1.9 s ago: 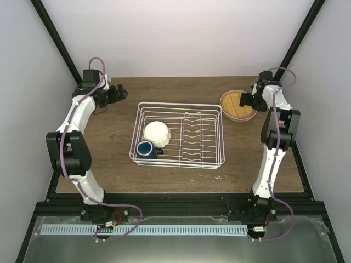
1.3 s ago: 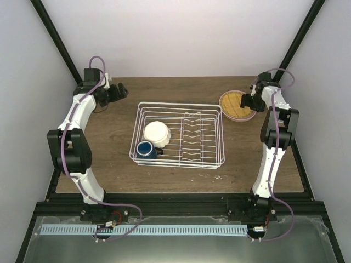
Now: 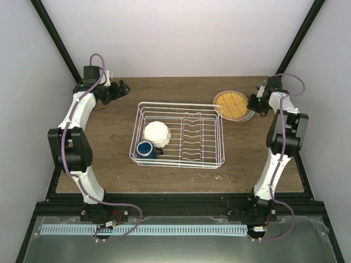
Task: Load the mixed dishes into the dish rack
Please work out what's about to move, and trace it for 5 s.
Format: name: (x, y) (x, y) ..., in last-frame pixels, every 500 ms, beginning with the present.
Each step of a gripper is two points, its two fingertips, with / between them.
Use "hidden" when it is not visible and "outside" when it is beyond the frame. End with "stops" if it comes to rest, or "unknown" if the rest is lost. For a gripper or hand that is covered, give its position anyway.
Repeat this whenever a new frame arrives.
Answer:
yellow woven plate: (232, 106) (236, 107) (237, 104) (238, 100) (239, 96) (231, 86) (213, 82) (198, 85) (190, 90) (190, 92) (191, 94)
robot's left gripper: (115, 96)/(130, 89) (116, 96)/(130, 89) (121, 96)/(135, 90) (134, 95)/(148, 90) (157, 89)/(167, 84) (169, 86)/(178, 81) (173, 83)/(181, 78) (178, 86)/(185, 82) (181, 88)/(184, 86) (181, 89)/(182, 89) (183, 92)/(184, 91)
robot's right gripper: (248, 107)/(249, 107) (252, 109)/(253, 109) (252, 106)/(252, 106) (256, 102)/(256, 103) (255, 98)/(256, 99) (250, 87)/(251, 88) (230, 82)/(230, 82) (217, 83)/(217, 83) (207, 88)/(208, 88) stops

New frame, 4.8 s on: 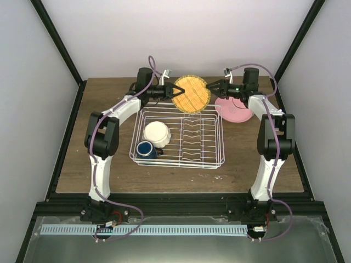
yellow woven plate: (191, 94) (192, 93) (193, 93) (196, 93) (197, 98) (198, 103) (195, 107) (193, 113) (192, 118) (192, 120) (192, 121)
robot's left gripper: (183, 92)/(184, 91) (184, 90)/(184, 90) (183, 92)/(185, 90) (154, 83)/(166, 80) (125, 80)/(144, 80) (125, 85)/(144, 85) (123, 85)/(142, 85) (123, 85)/(142, 85) (121, 85)/(140, 85) (122, 87)/(141, 87) (123, 88)/(142, 87)
robot's right gripper: (206, 87)/(208, 89) (204, 87)/(205, 89) (198, 90)/(198, 90) (205, 86)/(205, 86) (206, 97)/(206, 96) (206, 98)/(206, 97) (199, 103)/(200, 102) (193, 110)/(193, 109) (192, 116)/(196, 104) (192, 112)/(198, 94) (227, 83)/(240, 84)

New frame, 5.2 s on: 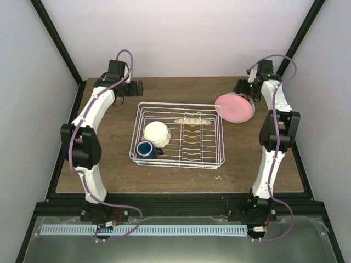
pink plate: (234, 108) (234, 108) (233, 108) (229, 105) (215, 97) (202, 89) (190, 82) (184, 86) (181, 90) stops
robot's left gripper: (123, 90)/(142, 89) (124, 90)/(142, 90) (124, 90)/(142, 90) (124, 91)/(143, 90) (134, 87)/(151, 86) (154, 83)/(169, 83) (159, 83)/(172, 82) (167, 84)/(169, 84) (167, 88)/(168, 88) (164, 88)/(164, 88) (169, 87)/(172, 87)
robot's right gripper: (234, 90)/(247, 93) (239, 102)/(252, 106) (241, 107)/(253, 111) (242, 112)/(246, 113) (245, 108)/(246, 108) (242, 81)/(242, 81) (208, 80)/(209, 80) (201, 83)/(201, 83) (195, 88)/(203, 87) (193, 93)/(195, 92) (193, 98)/(193, 98)

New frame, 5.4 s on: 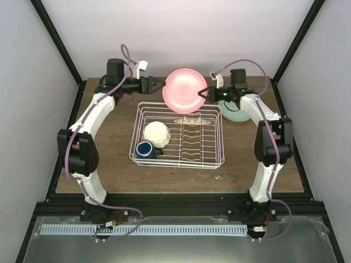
pink plate: (185, 91) (188, 103) (191, 115) (192, 123) (192, 125) (193, 127) (197, 130) (194, 131) (188, 131) (178, 136) (180, 136)
white wire dish rack: (178, 135) (178, 135) (178, 135) (178, 135) (178, 134) (178, 133) (178, 133) (177, 133) (174, 133) (172, 133) (171, 137)
dark blue mug: (147, 150) (147, 150) (147, 150) (147, 150) (147, 150) (147, 149) (147, 149) (146, 149) (143, 147) (141, 146) (139, 149)
robot's left gripper: (156, 83)/(165, 84) (128, 76)/(140, 74) (129, 78)/(141, 75) (129, 79)/(142, 76) (130, 80)/(142, 77) (130, 81)/(142, 77) (130, 81)/(142, 77) (131, 83)/(142, 79) stops
robot's right gripper: (200, 93)/(200, 93) (202, 97)/(204, 96) (208, 111)/(209, 110) (208, 118)/(209, 117) (206, 118)/(207, 116) (208, 126)/(212, 121) (210, 129)/(213, 124) (200, 128)/(201, 126) (189, 132)/(192, 124) (180, 137)/(183, 124) (186, 133)/(187, 130)

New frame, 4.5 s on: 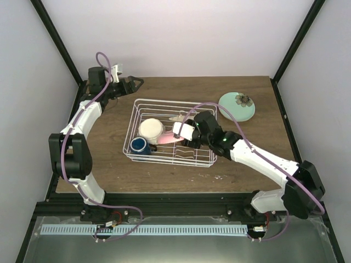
pink plate: (177, 136) (180, 136) (183, 138) (190, 142) (192, 142) (187, 136) (183, 133) (184, 142) stops
robot's left gripper: (132, 85)/(143, 81) (132, 85)/(143, 81) (132, 85)/(143, 82) (131, 85)/(143, 82) (125, 84)/(138, 79) (125, 84)/(138, 80) (126, 85)/(139, 81) (127, 86)/(139, 82) (129, 87)/(141, 83) (148, 106)/(161, 108) (150, 122)/(164, 126)
robot's right gripper: (180, 138)/(183, 124) (186, 133)/(187, 130) (188, 139)/(191, 131) (192, 147)/(200, 127) (191, 149)/(200, 129) (186, 142)/(195, 123) (182, 135)/(194, 115) (181, 131)/(193, 111) (182, 131)/(196, 112) (201, 110)/(217, 106) (207, 117)/(225, 114)

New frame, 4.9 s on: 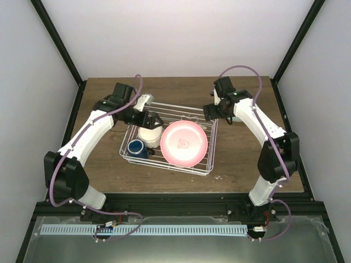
yellow woven plate: (187, 125) (187, 125) (188, 116) (188, 116) (188, 116) (188, 116) hidden hidden hidden hidden (188, 116)
pink plate: (184, 143) (184, 144) (189, 134) (189, 133) (190, 133) (191, 131) (189, 124) (185, 123) (187, 118) (191, 115) (194, 112)
white wire dish rack: (171, 138) (171, 138) (174, 130) stops
dark blue mug: (139, 149) (139, 149) (144, 145) stops
robot's left gripper: (149, 121)/(163, 124) (154, 130)/(168, 133) (157, 132)/(171, 135) (162, 131)/(174, 133) (170, 132)/(172, 133) (171, 131)/(172, 132) (170, 122)/(170, 122) (165, 121)/(165, 122) (167, 110)/(167, 110) (169, 110)/(169, 110) (152, 105)/(168, 108)
robot's right gripper: (206, 116)/(225, 113) (208, 119)/(227, 116) (212, 103)/(230, 100) (210, 105)/(227, 101) (215, 101)/(230, 97) (218, 105)/(232, 101) (209, 113)/(224, 108) (209, 109)/(224, 102) (202, 114)/(214, 107) (202, 111)/(203, 110) (207, 110)/(209, 109)

